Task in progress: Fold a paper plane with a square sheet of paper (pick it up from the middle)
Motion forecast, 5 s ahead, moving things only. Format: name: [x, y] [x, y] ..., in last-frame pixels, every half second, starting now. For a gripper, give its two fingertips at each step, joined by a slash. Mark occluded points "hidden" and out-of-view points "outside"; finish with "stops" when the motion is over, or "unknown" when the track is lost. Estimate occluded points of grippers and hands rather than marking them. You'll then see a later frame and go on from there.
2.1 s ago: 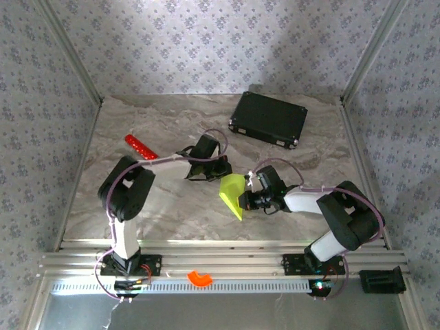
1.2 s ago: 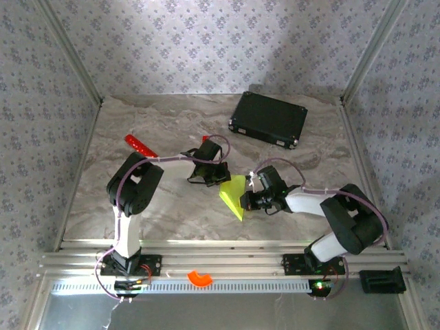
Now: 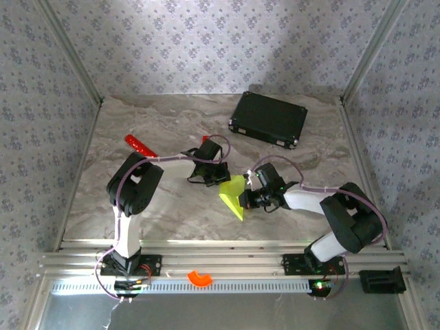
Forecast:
robot's left gripper: [228, 181]/[228, 180] [228, 180]/[228, 180] [230, 172]/[231, 172] [233, 193]/[233, 192] [228, 199]/[228, 199] stops
robot's right gripper: [239, 202]/[239, 202] [240, 203]/[240, 203] [238, 202]/[239, 202] [238, 201]/[238, 201] [238, 201]/[238, 201] [238, 201]/[238, 201] [238, 201]/[239, 201] [236, 193]/[243, 194] [233, 207]/[235, 207] [239, 216]/[240, 216] [230, 206]/[231, 206]

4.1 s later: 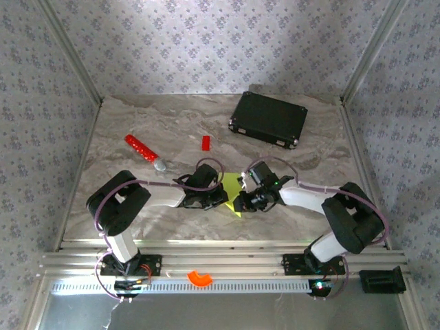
robot's left gripper: [226, 200]/[227, 200] [226, 200]/[226, 200] [226, 200]/[226, 200] [226, 200]/[226, 200] [226, 200]/[226, 200] [226, 200]/[226, 200] [226, 200]/[226, 200] [228, 199]/[228, 199] [228, 202]/[228, 202] [207, 190]/[208, 190] [227, 194]/[227, 194]
robot's right gripper: [234, 209]/[235, 209] [238, 214]/[240, 214] [231, 208]/[232, 208] [238, 216]/[240, 216] [228, 211]/[229, 211] [238, 221]/[240, 221] [230, 207]/[230, 207] [233, 211]/[234, 211] stops

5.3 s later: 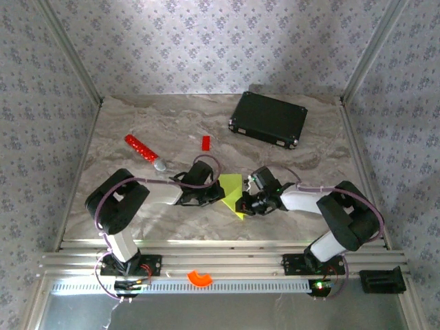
robot's left gripper: [223, 196]/[223, 196] [223, 196]/[223, 196] [223, 196]/[223, 196] [219, 197]/[219, 197] [208, 191]/[211, 189] [203, 192]/[209, 187] [209, 194]/[215, 189] [212, 192]/[218, 187] [211, 192]/[219, 186] stops
robot's right gripper: [235, 211]/[236, 211] [228, 206]/[229, 206] [244, 218]/[246, 219] [243, 204]/[248, 206] [243, 199]/[249, 201] [241, 195]/[248, 197] [239, 200]/[243, 201] [242, 200]/[243, 201] stops

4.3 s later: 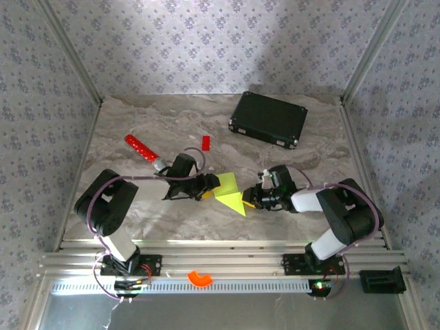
robot's left gripper: [212, 192]/[220, 186] [213, 192]/[221, 185] [216, 191]/[221, 186] [220, 189]/[224, 186] [219, 187]/[219, 187] [223, 186]/[225, 184] [225, 184]/[228, 182] stops
robot's right gripper: [241, 198]/[243, 200] [242, 198]/[243, 199] [243, 199]/[244, 200] [243, 199]/[245, 200] [246, 195]/[252, 195] [237, 211]/[245, 204] [238, 207]/[245, 200] [238, 205]/[242, 201] [240, 206]/[244, 202] stops

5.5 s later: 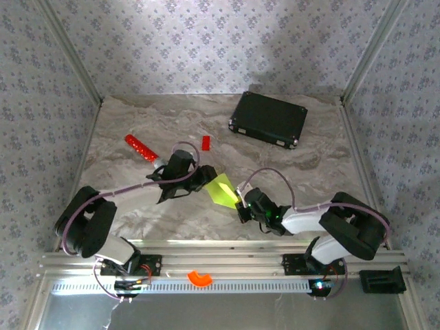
robot's left gripper: [209, 180]/[216, 175] [210, 184]/[212, 182] [223, 184]/[225, 183] [221, 186]/[222, 185] [220, 186]/[221, 185] stops
robot's right gripper: [238, 203]/[238, 203] [231, 200]/[232, 200] [231, 202]/[232, 202] [230, 203]/[232, 203] [230, 204]/[231, 204] stops

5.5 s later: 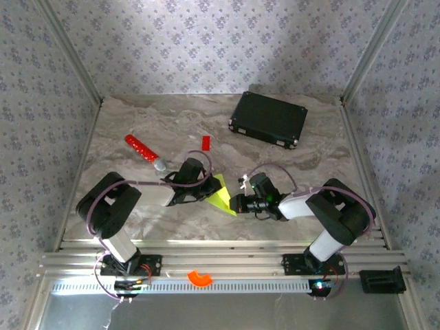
robot's right gripper: [229, 205]/[229, 205] [228, 205]/[229, 205] [228, 205]/[228, 205] [226, 205]/[229, 205] [229, 205]/[232, 206] [231, 210]/[231, 210] [229, 207]/[231, 208] [231, 210]/[232, 210] [234, 214]/[234, 214] [236, 211]/[239, 212] [223, 199]/[223, 199]

